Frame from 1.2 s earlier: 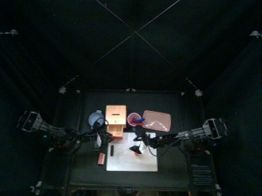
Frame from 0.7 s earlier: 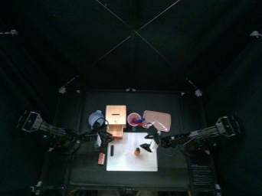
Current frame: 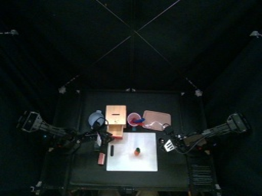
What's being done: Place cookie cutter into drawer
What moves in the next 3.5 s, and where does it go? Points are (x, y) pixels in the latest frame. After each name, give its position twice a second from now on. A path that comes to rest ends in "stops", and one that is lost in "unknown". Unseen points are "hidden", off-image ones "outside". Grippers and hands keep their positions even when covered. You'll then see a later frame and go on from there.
metal cookie cutter: (161, 141) (161, 141) (148, 137) (135, 132) (123, 128) (115, 128) stops
robot's left gripper: (111, 136) (111, 136) (110, 134) (108, 132) (107, 129) (104, 125) stops
robot's right gripper: (164, 144) (163, 140) (161, 140) (147, 134) (128, 128) (119, 128) stops

